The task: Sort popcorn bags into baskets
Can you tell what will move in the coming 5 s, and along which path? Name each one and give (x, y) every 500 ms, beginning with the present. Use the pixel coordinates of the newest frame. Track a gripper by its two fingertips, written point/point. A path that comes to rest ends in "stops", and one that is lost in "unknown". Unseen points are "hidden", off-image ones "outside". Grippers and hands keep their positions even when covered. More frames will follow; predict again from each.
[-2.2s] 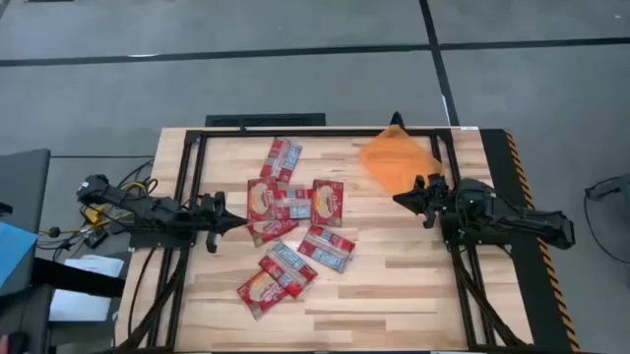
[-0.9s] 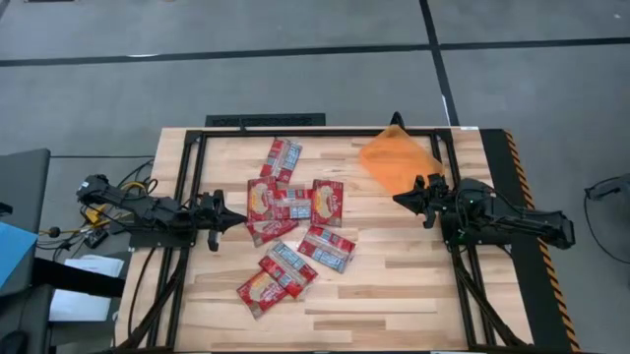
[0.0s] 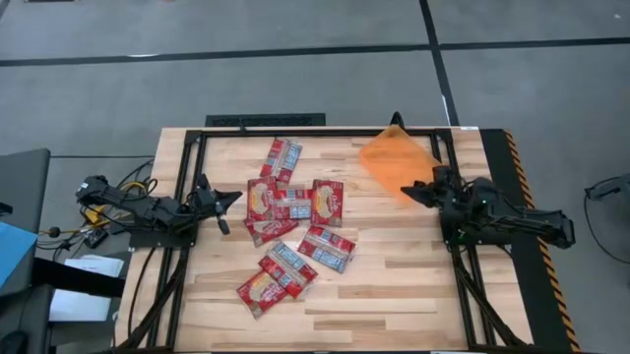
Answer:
red popcorn bag: (327, 249) (327, 249) (327, 249) (327, 249) (327, 249) (327, 247) (334, 234) (364, 188) (405, 143) (401, 154) (396, 157)
robot's left gripper: (241, 192)/(241, 192) (238, 185)/(238, 185) (239, 187)/(239, 187) (233, 180)/(230, 186) (234, 181)/(231, 187) (235, 183)/(234, 189) (234, 180)/(233, 186) (234, 179)/(233, 184) stops
robot's right gripper: (403, 188)/(401, 188) (404, 172)/(404, 169) (360, 222)/(362, 209) (347, 250)/(352, 236) (334, 253)/(340, 239) (342, 246)/(342, 245) (342, 239)/(342, 238) (375, 188)/(376, 188) (407, 155)/(408, 155) (407, 159)/(408, 159) (398, 165)/(401, 166)

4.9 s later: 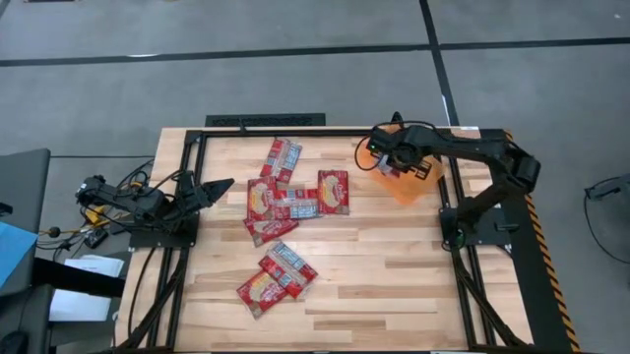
red popcorn bag: (334, 193) (334, 193) (334, 193) (334, 193) (334, 193) (353, 185) (372, 177) (390, 171) (407, 176) stops
robot's right gripper: (398, 164)/(400, 165) (393, 159)/(400, 161) (398, 165)/(408, 165) (359, 169)/(366, 168) (336, 194)/(352, 191) (337, 205)/(346, 204) (343, 188)/(343, 188) (405, 176)/(406, 176) (424, 182)/(426, 183) (422, 178)/(426, 180) (382, 168)/(393, 170)

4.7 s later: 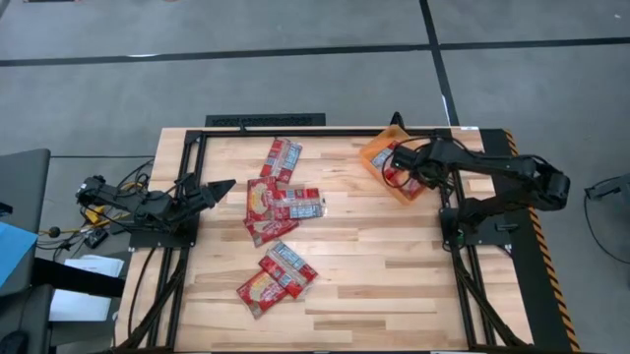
red popcorn bag: (298, 204) (298, 204) (298, 204) (297, 204) (297, 203) (307, 181) (342, 153) (382, 154) (393, 158) (395, 161) (399, 163)
robot's right gripper: (421, 176)/(428, 179) (347, 172)/(356, 170) (311, 217)/(313, 202) (304, 224)/(305, 206) (311, 210)/(312, 207) (307, 197)/(307, 197) (338, 160)/(338, 159) (378, 154)/(379, 155) (391, 152)/(392, 153) (384, 151)/(389, 154) (390, 164)/(400, 163)

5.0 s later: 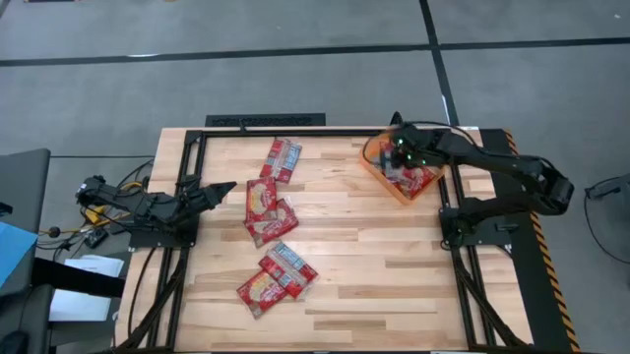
robot's left gripper: (232, 183)/(235, 183) (232, 183)/(235, 182) (232, 183)/(235, 182) (232, 183)/(235, 182) (231, 182)/(235, 182) (232, 183)/(235, 182) (232, 183)/(235, 181) (236, 191)/(239, 191) (236, 210)/(245, 208) (240, 209)/(250, 208) (247, 205)/(257, 204)
robot's right gripper: (390, 164)/(400, 163) (402, 183)/(402, 183) (400, 186)/(400, 186) (388, 179)/(389, 179) (375, 158)/(377, 157) (385, 168)/(386, 167) (380, 166)/(382, 165) (351, 159)/(353, 157) (342, 173)/(349, 166) (341, 178)/(348, 170) (341, 179)/(348, 171)

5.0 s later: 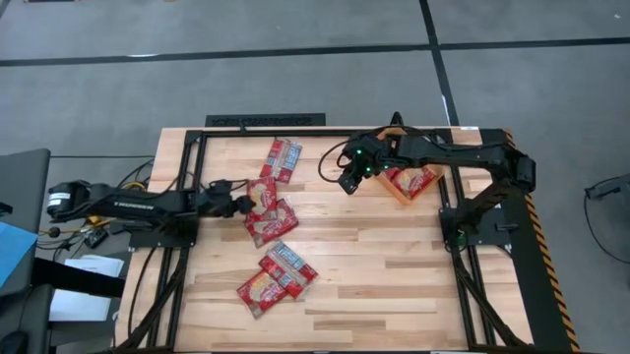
red popcorn bag: (261, 199) (267, 198) (277, 195) (287, 185) (291, 178) (292, 176) (294, 167) (332, 148) (381, 156) (419, 170) (415, 175)
robot's left gripper: (247, 205)/(257, 204) (254, 207)/(263, 206) (266, 205)/(266, 205) (279, 187)/(279, 187) (282, 180)/(282, 180) stops
robot's right gripper: (341, 179)/(348, 171) (340, 181)/(346, 174) (338, 184)/(345, 179) (320, 178)/(331, 173) (301, 180)/(311, 176) (302, 178)/(305, 177) (305, 171)/(305, 171) (335, 153)/(335, 153) (398, 167)/(398, 167) (422, 172)/(422, 172) (425, 175)/(429, 177)

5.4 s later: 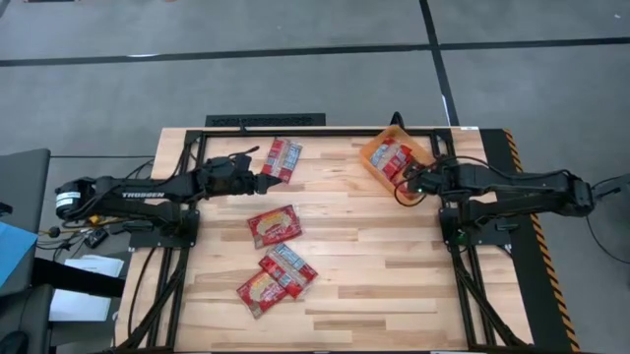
robot's left gripper: (274, 178)/(282, 179) (273, 175)/(280, 175) (272, 177)/(280, 177) (271, 177)/(279, 177) (265, 167)/(274, 166) (268, 172)/(277, 171) (268, 172)/(277, 171) (268, 172)/(277, 171) (263, 158)/(273, 158) (273, 157)/(284, 159) (275, 155)/(286, 159)
robot's right gripper: (416, 171)/(428, 177) (420, 183)/(427, 184) (425, 188)/(427, 188) (422, 191)/(423, 191) (416, 184)/(420, 184) (427, 182)/(431, 181) (427, 184)/(431, 183) (419, 185)/(423, 184) (411, 177)/(415, 176) (408, 172)/(412, 171) (405, 173)/(409, 172)

